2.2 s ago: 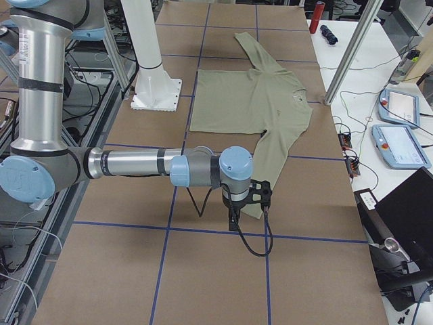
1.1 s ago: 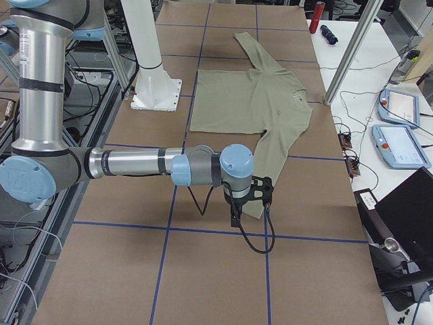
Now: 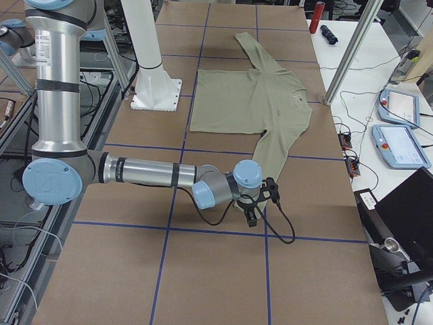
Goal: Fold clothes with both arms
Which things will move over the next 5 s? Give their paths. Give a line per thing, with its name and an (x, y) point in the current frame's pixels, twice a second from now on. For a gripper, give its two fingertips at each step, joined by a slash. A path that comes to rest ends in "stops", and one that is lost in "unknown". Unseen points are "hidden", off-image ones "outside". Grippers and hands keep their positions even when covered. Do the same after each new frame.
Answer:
olive green long-sleeve shirt: (256, 110) (256, 110) (256, 110) (256, 110) (256, 110) (256, 110) (256, 110) (256, 108) (256, 107) (256, 105) (254, 100)
robot's right gripper: (244, 200)/(250, 221) (250, 200)/(258, 220) (246, 198)/(253, 216) (243, 201)/(249, 220) (245, 200)/(252, 218) (243, 202)/(250, 221) (244, 206)/(248, 218) (247, 207)/(248, 208) (251, 190)/(251, 190) (270, 146)/(270, 146) (277, 89)/(277, 89)

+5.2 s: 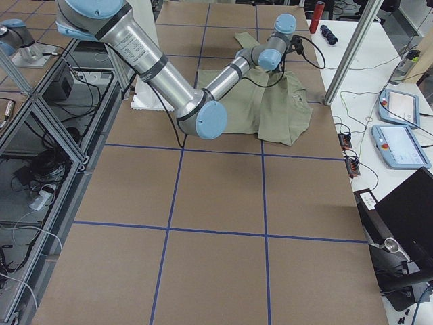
robot's left gripper: (257, 2)/(254, 7) (256, 2)/(253, 8) (256, 2)/(252, 8) (256, 2)/(253, 8) (257, 3)/(253, 8) (256, 8)/(253, 14) (252, 19)/(251, 25) (244, 27)/(245, 32) (241, 30)/(243, 36) stops
robot's right gripper: (274, 72)/(274, 72) (259, 58)/(259, 58) (256, 63)/(257, 64) (257, 61)/(259, 63) (251, 54)/(257, 64) (256, 59)/(261, 69) (264, 70)/(266, 81) (269, 94)/(273, 106) (269, 112)/(275, 125) stops

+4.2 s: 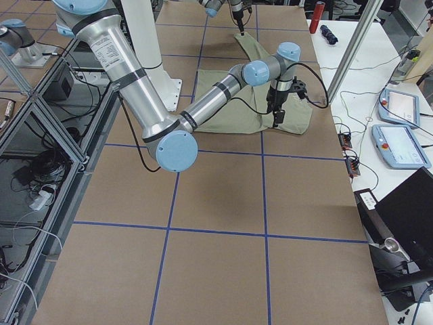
robot's left gripper: (240, 31)/(242, 37) (239, 32)/(241, 38) (240, 34)/(241, 38) (240, 35)/(241, 37) (241, 36)/(241, 37) (241, 36)/(241, 36) (247, 37)/(247, 37) (263, 39)/(263, 39) (276, 48)/(276, 48) (265, 71)/(265, 71) (260, 91)/(261, 91)
robot's right gripper: (269, 113)/(274, 127) (267, 114)/(273, 127) (266, 111)/(272, 126) (266, 111)/(271, 126) (266, 112)/(272, 127) (268, 113)/(273, 128) (264, 123)/(268, 138) (254, 141)/(258, 158) (245, 155)/(249, 173) (243, 158)/(247, 177) (243, 159)/(247, 177)

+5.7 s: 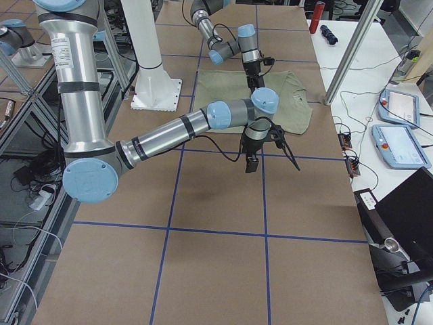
robot's left gripper: (255, 97)/(261, 99) (248, 83)/(252, 86) (239, 65)/(241, 70) (233, 54)/(233, 59) (230, 49)/(231, 54) stops
robot's right gripper: (244, 153)/(248, 172) (245, 142)/(247, 160) (237, 131)/(237, 146) (217, 122)/(215, 136) (200, 118)/(197, 131) (195, 118)/(192, 131) (194, 122)/(191, 135) (194, 123)/(191, 135) (194, 125)/(192, 134) (193, 128)/(192, 131) (193, 128)/(193, 128)

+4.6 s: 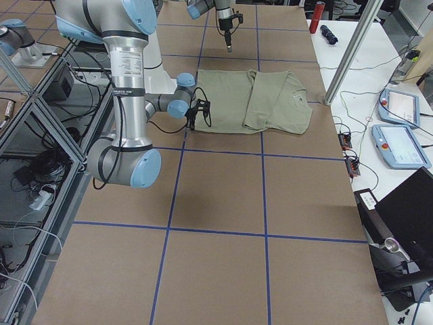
robot's left gripper: (230, 49)/(230, 53) (229, 49)/(229, 54) (218, 56)/(219, 61) (202, 64)/(204, 70) (201, 65)/(203, 72) (202, 68)/(203, 75) (202, 70)/(203, 75) (202, 71)/(203, 75) (202, 73)/(202, 73) (202, 68)/(202, 68) (195, 62)/(195, 62)
robot's right gripper: (193, 128)/(193, 130) (192, 127)/(192, 128) (193, 122)/(193, 122) (194, 119)/(194, 119) (195, 118)/(195, 119) (195, 119)/(195, 119) (195, 119)/(195, 119) (196, 119)/(196, 119) (196, 119)/(196, 119) (196, 116)/(196, 116) (189, 111)/(189, 111)

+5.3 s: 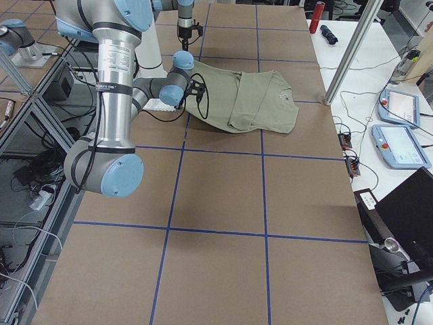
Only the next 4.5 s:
olive green long-sleeve shirt: (239, 98) (243, 98) (247, 98) (252, 98) (257, 97) (260, 97) stops
robot's left gripper: (185, 60)/(185, 60) (181, 57)/(181, 57) (199, 52)/(199, 52) (226, 49)/(226, 49) (250, 44)/(250, 44) (259, 52)/(260, 52) (266, 61)/(266, 61) (269, 64)/(270, 64) stops
robot's right gripper: (180, 107)/(180, 108) (179, 104)/(179, 104) (207, 100)/(207, 101) (239, 98)/(239, 98) (266, 98)/(266, 99) (280, 102)/(280, 102) (287, 111)/(287, 111) (289, 112)/(289, 113) stops

